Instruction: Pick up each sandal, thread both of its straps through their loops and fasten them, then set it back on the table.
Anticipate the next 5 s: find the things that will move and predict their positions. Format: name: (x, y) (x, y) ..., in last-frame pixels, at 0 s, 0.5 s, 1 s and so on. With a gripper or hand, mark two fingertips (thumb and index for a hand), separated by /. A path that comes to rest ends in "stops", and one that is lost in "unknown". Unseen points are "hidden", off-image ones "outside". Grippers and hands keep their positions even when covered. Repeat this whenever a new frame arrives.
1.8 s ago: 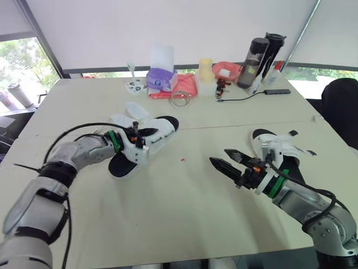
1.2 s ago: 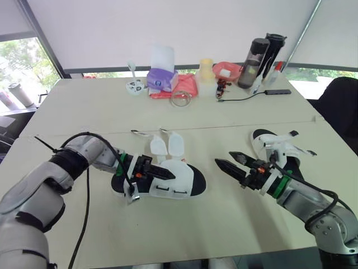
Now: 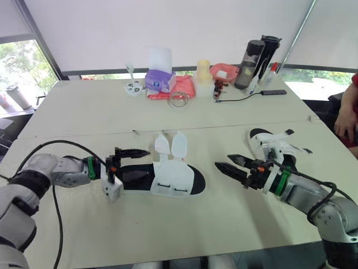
left gripper: (150, 153)/(147, 174) (148, 145)/(146, 143) (139, 132)/(137, 134) (142, 159)/(141, 161) (146, 178)/(142, 176) (147, 174)/(144, 173) (141, 158)/(138, 160) (141, 142)/(139, 141) (155, 139)/(152, 137) (163, 128)/(161, 127) (159, 125)/(157, 124)
right gripper: (214, 163)/(227, 156) (214, 139)/(223, 136) (209, 133)/(219, 132) (198, 122)/(210, 128) (186, 124)/(197, 133) (178, 136)/(189, 143) (195, 174)/(204, 164) (194, 180)/(198, 182) (190, 186)/(191, 191) (188, 186)/(189, 191) (187, 185)/(189, 191)
hand on the left: (352, 141)/(343, 138) (348, 123)/(342, 127) (348, 139)/(343, 143) (349, 145)/(345, 148) (350, 146)/(346, 150) (346, 144)/(343, 147) (336, 136)/(332, 139) (332, 132)/(329, 136) (337, 135)/(334, 138) (334, 133)/(330, 136) (331, 123)/(327, 128)
hand on the right: outside outside outside (352, 146)/(349, 151) (350, 144)/(348, 149) (351, 149)/(352, 154) outside outside outside (351, 149)/(349, 151) (343, 135)/(343, 144)

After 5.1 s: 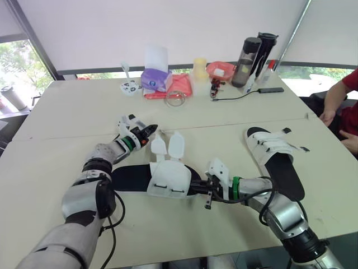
white sandal with black sole: (158, 175) (159, 174) (158, 175) (157, 176) (156, 178) (154, 179) stops
left gripper: (157, 126)/(156, 125) (172, 117)/(170, 116) (164, 126)/(165, 134) (151, 140)/(155, 160) (148, 173)/(149, 181) (160, 211)/(153, 190) (164, 212)/(157, 192) (162, 212)/(155, 192) (166, 209)/(163, 203) (167, 192)/(165, 191) (158, 163)/(156, 161)
hand on the left: (331, 120)/(326, 126) (332, 119)/(327, 125) outside outside outside (325, 115)/(322, 123) (314, 112)/(309, 117) stops
hand on the right: (340, 131)/(341, 142) (341, 135)/(344, 145) (340, 138)/(344, 147) (340, 141)/(343, 148) (338, 142)/(341, 148) (334, 140)/(336, 145) (332, 139)/(335, 144) (333, 139)/(335, 144) (332, 139)/(334, 143) stops

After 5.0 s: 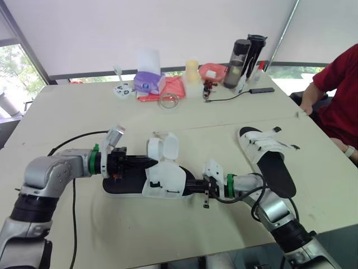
white sandal with black sole: (152, 177) (151, 178) (151, 178) (151, 179) (149, 180) (146, 180) (145, 180) (145, 179) (144, 180) (143, 181) (141, 182)
left gripper: (158, 163)/(156, 161) (159, 158)/(157, 157) (160, 164)/(158, 162) (159, 176)/(158, 177) (153, 188)/(154, 186) (144, 197)/(143, 181) (146, 217)/(143, 197) (151, 215)/(147, 195) (154, 212)/(150, 202) (155, 214)/(153, 211) (152, 235)/(151, 232)
right gripper: (182, 184)/(183, 189) (181, 184)/(182, 189) (181, 184)/(182, 189) (180, 184)/(182, 189) (179, 183)/(180, 189) (177, 182)/(178, 188) (176, 181)/(177, 186) (176, 180)/(178, 186) (175, 181)/(176, 187) stops
hand on the left: (312, 110)/(308, 115) (317, 119)/(314, 123) (322, 122)/(320, 128) (324, 123)/(322, 130) (322, 123)/(318, 127) (317, 122)/(310, 121) (314, 120)/(307, 119) (316, 121)/(309, 121) (315, 121)/(308, 121) (314, 121)/(307, 121) (312, 120)/(305, 120)
hand on the right: (330, 138)/(332, 142) (329, 136)/(330, 140) (324, 132)/(325, 135) (323, 131)/(325, 136) (320, 129)/(323, 135) (314, 125)/(318, 131) (311, 123)/(314, 128) (312, 123)/(315, 128) (311, 124)/(315, 129) (311, 124)/(314, 129) (309, 122)/(311, 127)

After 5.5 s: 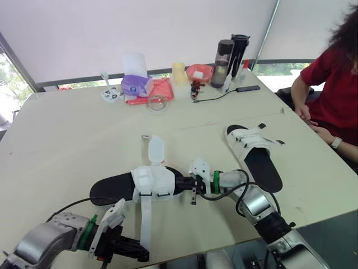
left gripper: (149, 256)/(148, 253) (152, 230)/(151, 228) (156, 205)/(154, 202) (158, 188)/(155, 184) (160, 172)/(157, 165) (161, 162)/(158, 152) (162, 175)/(159, 159) (169, 177)/(167, 161) (174, 175)/(171, 165) (170, 159)/(169, 156) (164, 141)/(162, 139)
right gripper: (172, 181)/(173, 187) (171, 180)/(173, 186) (171, 180)/(172, 186) (171, 178)/(172, 184) (171, 177)/(172, 182) (171, 175)/(172, 181) (171, 174)/(172, 180) stops

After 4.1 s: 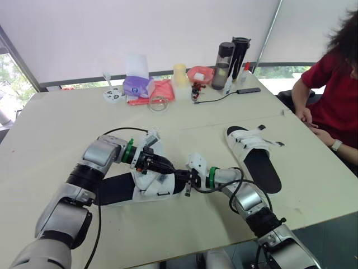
left gripper: (175, 171)/(173, 168) (169, 154)/(167, 151) (163, 137)/(161, 135) (158, 132)/(156, 130) (148, 131)/(146, 129) (146, 141)/(144, 139) (146, 149)/(145, 147) (151, 160)/(149, 158) (149, 161)/(143, 156) (142, 141)/(138, 140) (152, 140)/(150, 139)
right gripper: (171, 173)/(172, 178) (171, 172)/(172, 178) (171, 171)/(172, 177) (171, 170)/(172, 176) (171, 170)/(172, 175) (171, 170)/(172, 175) (171, 170)/(172, 175) (171, 171)/(172, 177) (171, 171)/(172, 177) (172, 171)/(173, 177) (178, 180)/(179, 184)
hand on the left: (312, 122)/(304, 120) (312, 122)/(304, 120) (312, 122)/(304, 121) (311, 122)/(304, 121) (312, 122)/(304, 122) (312, 122)/(304, 122) (312, 123)/(305, 122) (314, 121)/(305, 122) (323, 119)/(308, 121) (338, 119)/(322, 121) (347, 120)/(329, 121)
hand on the right: (309, 123)/(309, 128) (309, 124)/(309, 128) (309, 124)/(309, 128) (308, 123)/(309, 128) (308, 123)/(309, 128) (308, 123)/(309, 128) (308, 124)/(310, 129) (310, 127)/(315, 135) (322, 127)/(314, 134) (338, 126)/(323, 134) (346, 127)/(330, 134)

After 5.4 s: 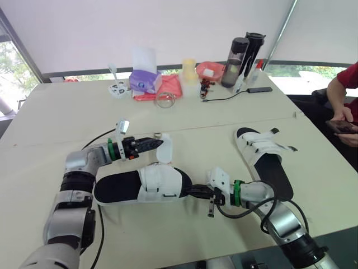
white sandal with black sole: (145, 183) (142, 182) (141, 182) (141, 182) (141, 183) (140, 183) (140, 183) (139, 184) stops
left gripper: (164, 142)/(161, 141) (175, 135)/(172, 134) (172, 131)/(169, 130) (173, 134)/(170, 132) (172, 149)/(170, 148) (170, 157)/(166, 167) (157, 146)/(157, 168) (147, 151)/(149, 167) (148, 174)/(144, 173) (151, 195)/(144, 181) (159, 211)/(153, 193)
right gripper: (184, 189)/(186, 192) (179, 187)/(180, 190) (178, 186)/(179, 189) (177, 185)/(179, 188) (177, 185)/(179, 187) (177, 184)/(179, 187) (176, 185)/(178, 187) (175, 185)/(177, 188) stops
hand on the left: (352, 120)/(335, 122) (345, 118)/(327, 119) (348, 111)/(330, 116) (354, 115)/(337, 123) outside outside outside outside outside outside outside
hand on the right: (351, 128)/(336, 134) (344, 125)/(328, 131) (347, 121)/(337, 128) (355, 130)/(351, 140) outside outside outside outside outside outside outside

